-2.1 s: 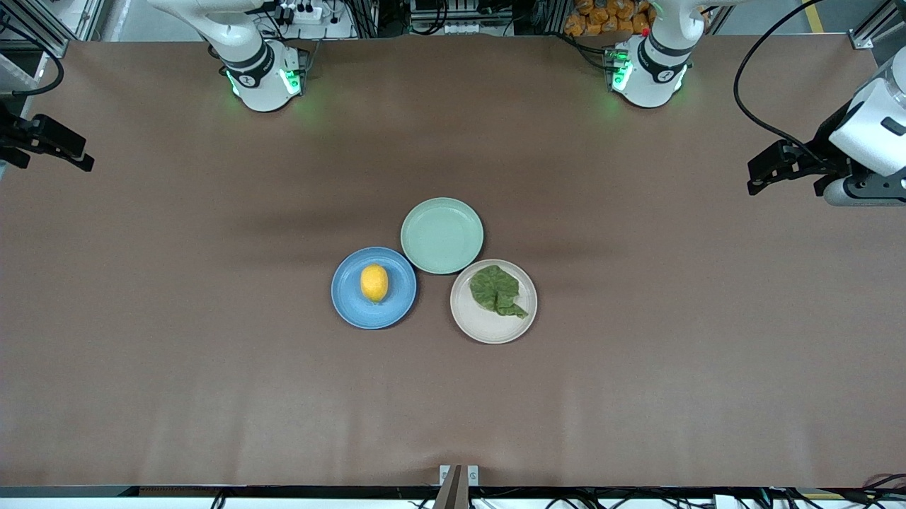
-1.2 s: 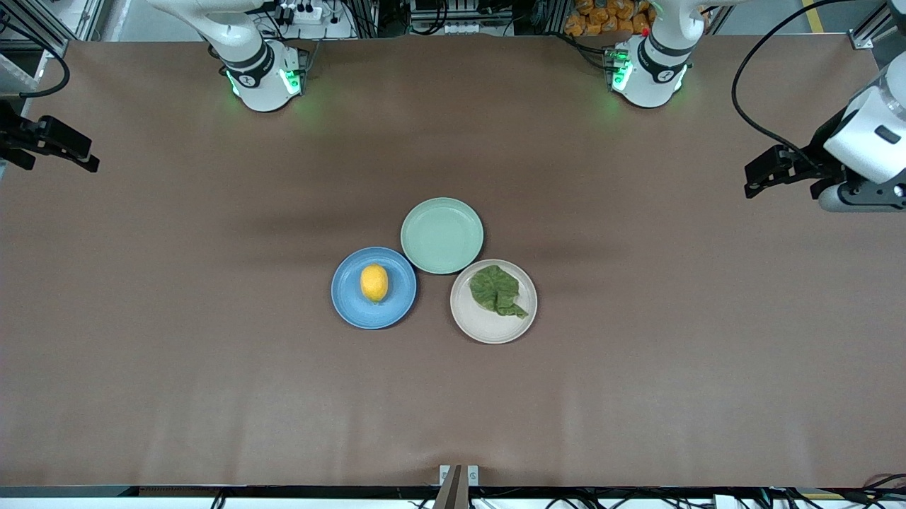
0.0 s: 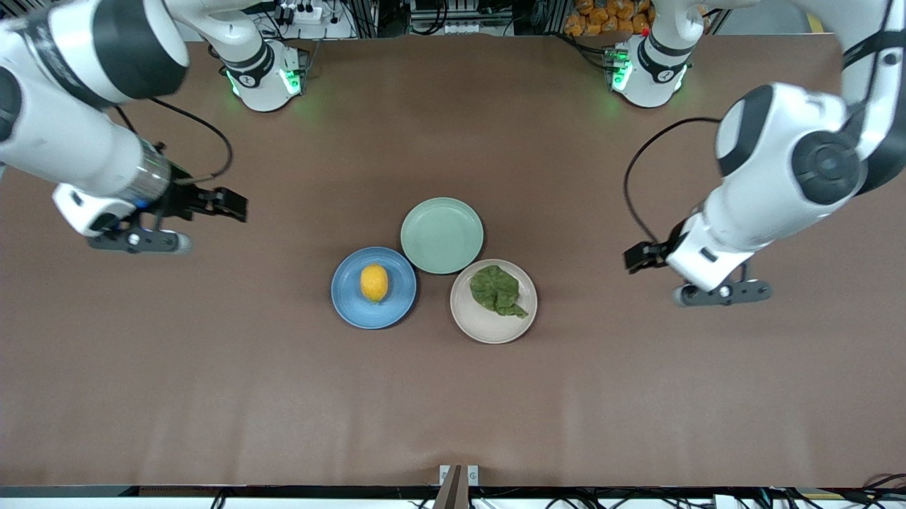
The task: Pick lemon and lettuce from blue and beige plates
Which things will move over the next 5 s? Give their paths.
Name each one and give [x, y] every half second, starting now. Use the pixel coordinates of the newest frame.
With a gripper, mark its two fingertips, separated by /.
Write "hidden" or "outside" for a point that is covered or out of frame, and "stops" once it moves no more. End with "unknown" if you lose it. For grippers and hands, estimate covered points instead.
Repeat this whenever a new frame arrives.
yellow lemon: [374, 283] [374, 283] [374, 283] [374, 283] [374, 283] [374, 283] [374, 283] [371, 283] [347, 285] [282, 286] [217, 286]
green lettuce leaf: [497, 291] [497, 291] [497, 291] [497, 291] [497, 291] [497, 291] [497, 291] [496, 291] [494, 291] hidden [582, 311]
robot's left gripper: [632, 269]/[681, 266] [558, 297]/[601, 289] [507, 304]/[545, 293] [490, 318]/[525, 306] [480, 313]/[515, 302] [479, 310]/[514, 300] [474, 304]/[508, 295] [480, 305]/[495, 301] [490, 307]/[491, 306] [511, 306]/[512, 306] [571, 320]/[573, 320]
robot's right gripper: [192, 215]/[242, 216] [254, 247]/[300, 247] [318, 272]/[359, 273] [343, 285]/[382, 286] [344, 289]/[382, 290] [353, 287]/[389, 287] [361, 286]/[393, 286] [364, 288]/[388, 288] [342, 287]/[368, 288] [261, 293]/[288, 291] [201, 291]/[229, 289]

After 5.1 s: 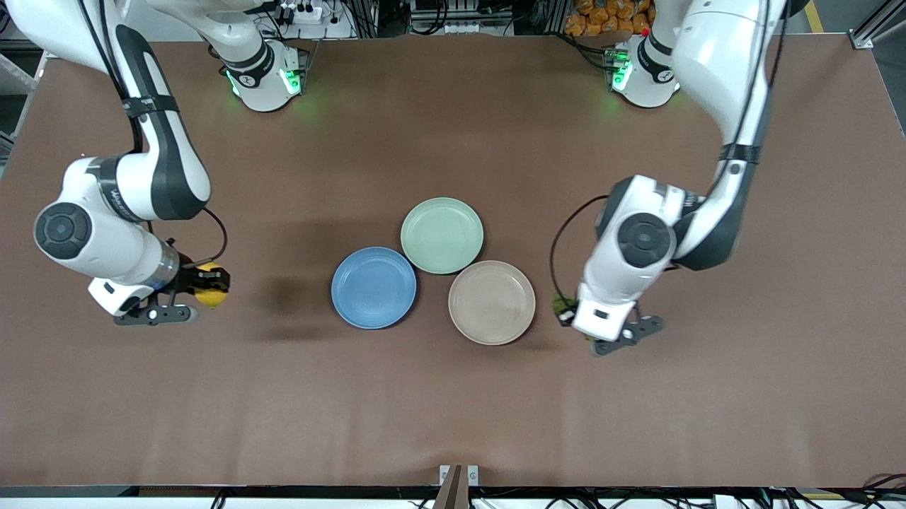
yellow lemon: [210, 286] [188, 276] [191, 278] [199, 282] [207, 285] stops
green lettuce leaf: [582, 311] [642, 322] [663, 324] stops
robot's left gripper: [580, 322]/[582, 322] [639, 329]/[641, 329] [683, 330]/[685, 330] [678, 329]/[704, 325] [666, 314]/[708, 308] [680, 267]/[722, 259] [699, 245]/[742, 236] [745, 243]/[795, 232] [763, 198]/[821, 192] [754, 166]/[816, 166] [752, 164]/[815, 167]
robot's right gripper: [195, 290]/[224, 288] [169, 280]/[197, 277] [182, 280]/[208, 277] [198, 286]/[222, 284] [177, 293]/[215, 290] [141, 289]/[185, 285] [125, 253]/[170, 256] [85, 213]/[133, 216] [55, 200]/[106, 204] [22, 195]/[80, 197] [8, 191]/[69, 193]

